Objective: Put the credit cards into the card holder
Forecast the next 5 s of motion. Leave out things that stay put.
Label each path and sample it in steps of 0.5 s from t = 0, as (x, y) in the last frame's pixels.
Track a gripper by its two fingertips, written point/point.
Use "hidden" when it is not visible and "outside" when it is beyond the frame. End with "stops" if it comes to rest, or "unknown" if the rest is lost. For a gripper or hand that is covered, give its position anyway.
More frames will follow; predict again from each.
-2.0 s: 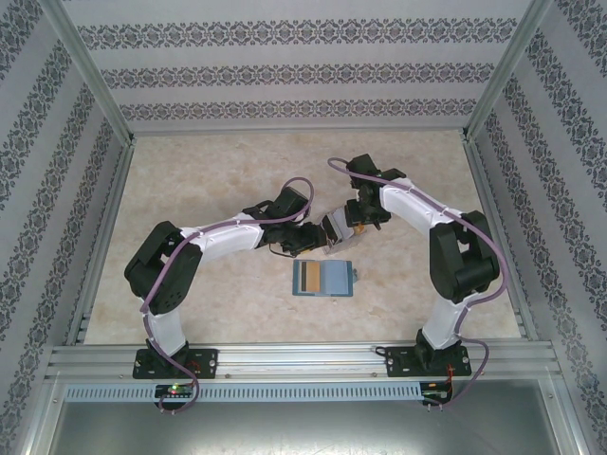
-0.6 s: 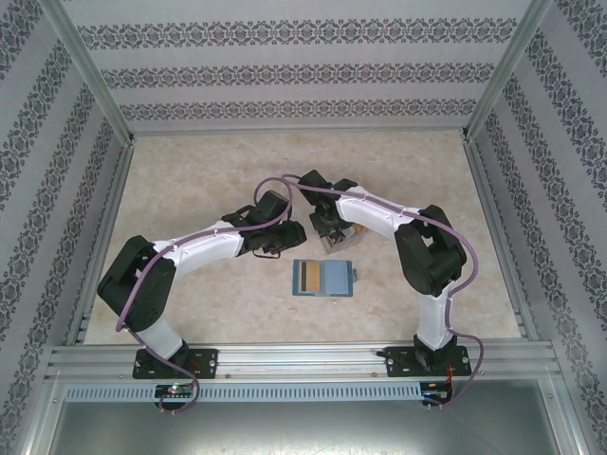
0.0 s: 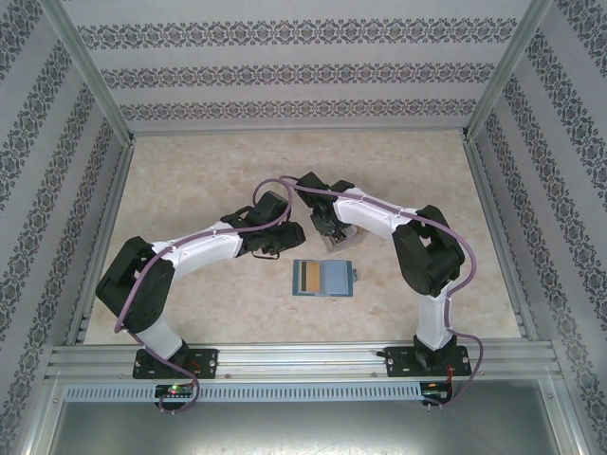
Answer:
black credit card: (331, 233) (331, 232) (331, 231) (327, 223) (327, 224) (328, 229) (326, 229) (323, 229) (319, 232) (311, 261) (315, 271)
orange credit card: (356, 223) hidden hidden hidden hidden hidden hidden hidden (367, 212) stops
clear plastic card stand: (343, 231) (343, 230) (345, 230) (351, 226) (353, 224) stops
robot's left gripper: (288, 243)/(300, 239) (288, 243)/(300, 239) (288, 243)/(300, 238) (287, 243)/(300, 238) (285, 239)/(299, 232) (297, 229)/(309, 219) (310, 227)/(318, 218) (318, 226)/(320, 224) (312, 230)/(312, 230) (308, 260)/(309, 260) (310, 271)/(311, 271)
robot's right gripper: (333, 225)/(342, 221) (334, 224)/(343, 220) (336, 222)/(342, 220) (338, 219)/(340, 219) (343, 218)/(343, 218) (338, 229)/(338, 229) (334, 223)/(334, 223) (331, 223)/(331, 223) (335, 232)/(341, 237) (338, 269)/(342, 270) (348, 276)/(352, 277)

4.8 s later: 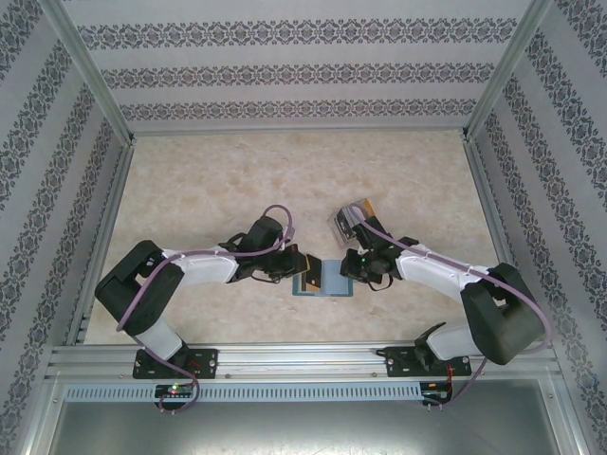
black credit card: (314, 271) (318, 272) (318, 270) (318, 269) (320, 270) (322, 273) (324, 275) (332, 276) stops
robot's left gripper: (308, 268)/(308, 268) (312, 270)/(312, 269) (312, 271)/(312, 271) (312, 267)/(312, 267) (314, 271)/(314, 271) (317, 273)/(317, 272) (318, 274)/(318, 274) (325, 275)/(325, 275) (329, 277)/(331, 276) stops

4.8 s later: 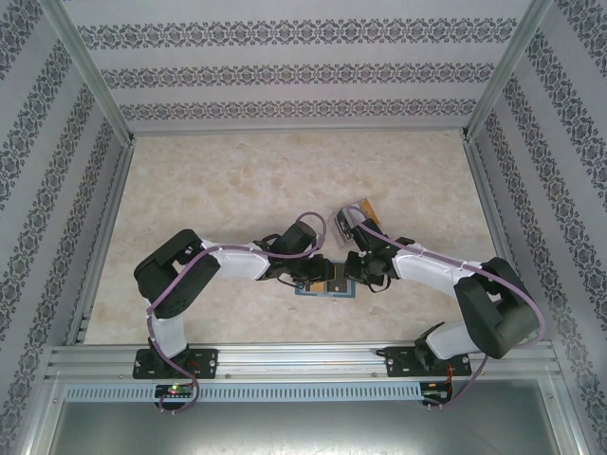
white card with black stripe: (343, 223) (343, 223) (343, 223) (343, 223) (345, 224) (345, 224) (342, 223) (337, 223) (333, 222) (328, 220) (323, 218)
robot's left gripper: (329, 279)/(334, 278) (321, 272)/(333, 270) (307, 256)/(323, 253) (297, 250)/(315, 246) (295, 250)/(313, 246) (294, 250)/(312, 246) (295, 251)/(312, 246) (293, 249)/(311, 244) (297, 232)/(308, 221) (312, 226)/(316, 220) (315, 218)/(315, 218)
robot's right gripper: (349, 275)/(353, 276) (357, 250)/(367, 253) (359, 214)/(370, 213) (355, 219)/(366, 216) (358, 216)/(368, 212) (361, 214)/(368, 211) (364, 212)/(364, 212) (362, 208)/(362, 208) (343, 218)/(343, 218) (330, 218)/(330, 218) (329, 218)/(332, 220)

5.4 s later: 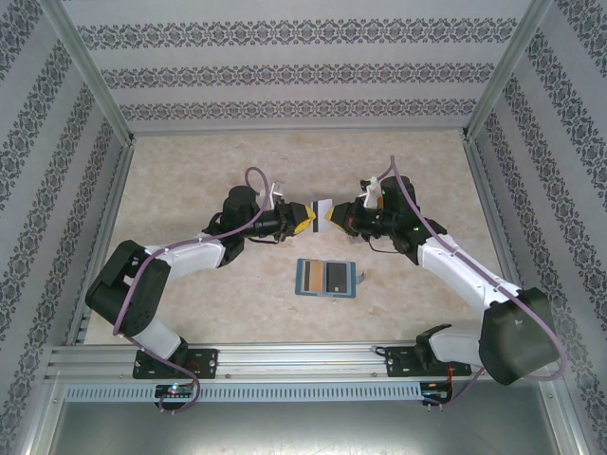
black credit card: (337, 278) (337, 278) (337, 278) (334, 275) (328, 274) (312, 276) stops
white card with black stripe: (322, 216) (350, 258) (358, 273) (352, 270) (342, 265) (328, 263) (329, 268) (330, 273) (327, 275) (321, 275) (319, 274)
robot's left gripper: (314, 218)/(315, 215) (289, 254)/(304, 245) (290, 269)/(307, 264) (292, 276)/(307, 272) (294, 273)/(305, 270) (280, 262)/(297, 257) (286, 272)/(300, 268) (290, 274)/(301, 271) stops
robot's right gripper: (327, 218)/(327, 218) (354, 258)/(354, 258) (359, 273)/(359, 273) (354, 270)/(354, 270) (341, 264)/(342, 264) (330, 261)/(331, 262) (333, 272)/(334, 272) (332, 273)/(333, 273) (334, 278)/(335, 279) (326, 277)/(326, 277) (319, 275)/(324, 277)

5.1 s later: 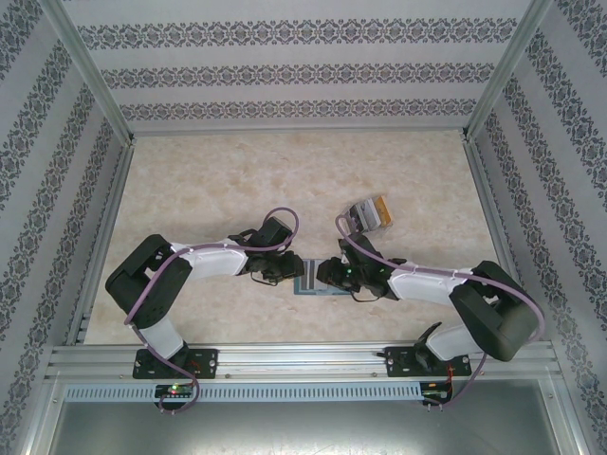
robot's left gripper: (294, 276)/(302, 274) (295, 275)/(302, 273) (299, 273)/(305, 271) (302, 271)/(308, 269) (300, 269)/(308, 267) (301, 273)/(308, 271) (295, 269)/(303, 266) (293, 266)/(301, 264) (296, 254)/(306, 252) (298, 251)/(309, 248) (300, 251)/(310, 249)
robot's right gripper: (319, 275)/(326, 278) (323, 274)/(330, 276) (318, 277)/(327, 277) (314, 274)/(319, 274) (324, 268)/(333, 269) (321, 272)/(327, 273) (317, 271)/(325, 272) (334, 271)/(343, 272) (369, 216)/(381, 217) (379, 209)/(397, 213) (357, 210)/(373, 215)

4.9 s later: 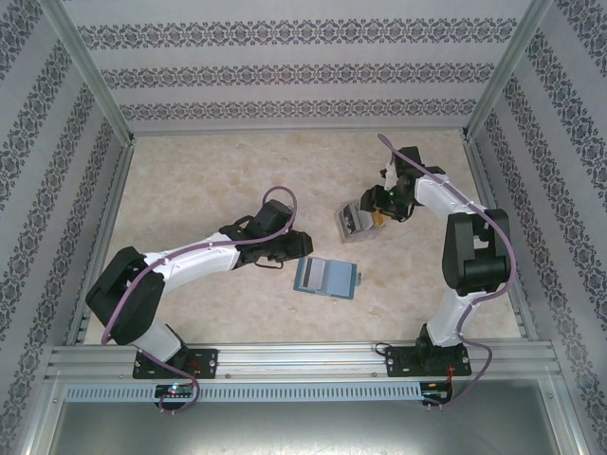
orange credit card: (375, 212) (353, 214) (355, 214) (357, 214) (359, 214) (361, 213) (362, 214) (356, 216) (350, 218) (339, 228) (330, 234)
clear plastic card stand: (359, 220) (339, 220) (340, 220) (342, 220) (344, 220) (346, 220) (349, 220) (351, 220) stops
robot's left gripper: (300, 251)/(310, 248) (300, 252)/(310, 249) (300, 252)/(310, 249) (300, 252)/(310, 249) (300, 252)/(310, 249) (300, 252)/(310, 249) (300, 252)/(310, 250) (300, 252)/(311, 250) (298, 253)/(311, 248) (317, 243)/(324, 235) (323, 240)/(327, 235)
robot's right gripper: (363, 209)/(379, 214) (349, 212)/(366, 213) (355, 212)/(372, 211) (359, 213)/(376, 212) (363, 211)/(376, 210) (365, 211)/(373, 210) (367, 209)/(371, 208) (367, 206)/(369, 206) (360, 204)/(360, 204) (342, 230)/(342, 230) (336, 232)/(336, 232)

